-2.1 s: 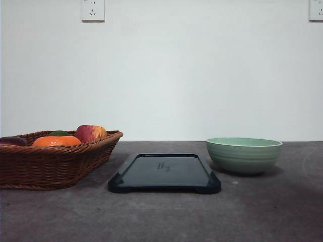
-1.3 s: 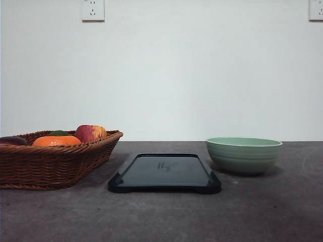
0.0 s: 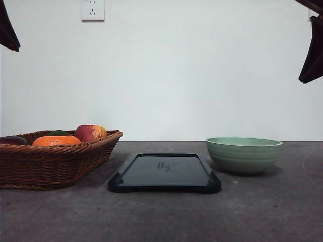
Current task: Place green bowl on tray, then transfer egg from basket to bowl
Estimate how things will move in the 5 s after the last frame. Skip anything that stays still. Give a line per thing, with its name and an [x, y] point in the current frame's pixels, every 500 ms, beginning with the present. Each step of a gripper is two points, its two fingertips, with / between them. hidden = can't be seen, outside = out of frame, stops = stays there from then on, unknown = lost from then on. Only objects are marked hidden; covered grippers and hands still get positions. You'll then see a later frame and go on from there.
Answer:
green bowl: [244, 156] [244, 156] [244, 156] [244, 156] [244, 155] [244, 129] [212, 95] [174, 107] [163, 142] [162, 152] [161, 153]
robot's left gripper: [18, 47]/[18, 47] [15, 58]/[35, 46] stops
robot's right gripper: [299, 80]/[300, 80] [290, 78]/[309, 86] [289, 90]/[309, 98] [277, 125]/[291, 129] [275, 152]/[276, 152] [276, 129]/[276, 129] [235, 74]/[235, 74] [191, 109]/[191, 109] [187, 137]/[187, 137] [187, 146]/[189, 146] [185, 131]/[193, 133]

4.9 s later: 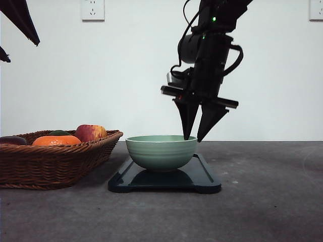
robot's left gripper: [15, 58]/[35, 46] [14, 58]/[35, 46] [13, 59]/[34, 47] [15, 59]/[36, 46] [35, 73]/[57, 64] [47, 124]/[69, 119] [56, 143]/[77, 138] [56, 154]/[77, 149] [59, 157]/[72, 154] [60, 157]/[68, 156] [57, 135]/[66, 133]
robot's right gripper: [185, 142]/[194, 143] [182, 94]/[190, 96] [239, 116]/[249, 119] [321, 84]/outside outside outside outside outside stops

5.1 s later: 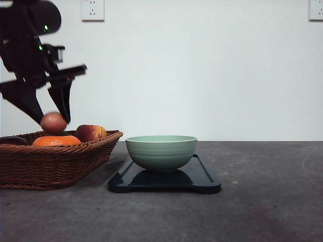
brown egg: [53, 123] [86, 63] [139, 66] [157, 105] [161, 132] [162, 143] [164, 147] hidden hidden hidden hidden
robot's left gripper: [56, 126]/[64, 124] [86, 66]/[94, 62] [144, 64]/[151, 61] [162, 108]/[169, 106] [163, 138]/[171, 138] [167, 147]/[176, 147] [167, 154]/[176, 154] [162, 157]/[177, 156] [160, 124]/[175, 122] [126, 83]/[140, 78] [50, 75]/[65, 68]

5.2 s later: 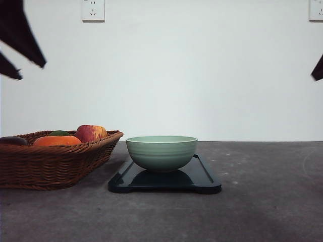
robot's left gripper: [28, 75]/[44, 66] [7, 91]/[22, 84] [15, 87]/[15, 87] outside outside outside stops
robot's right gripper: [312, 76]/outside [288, 90]/[298, 94] [283, 83]/[283, 83] [282, 82]/[283, 83] [282, 82]/[283, 83] [282, 82]/[283, 83] [282, 82]/[283, 83] outside outside stops

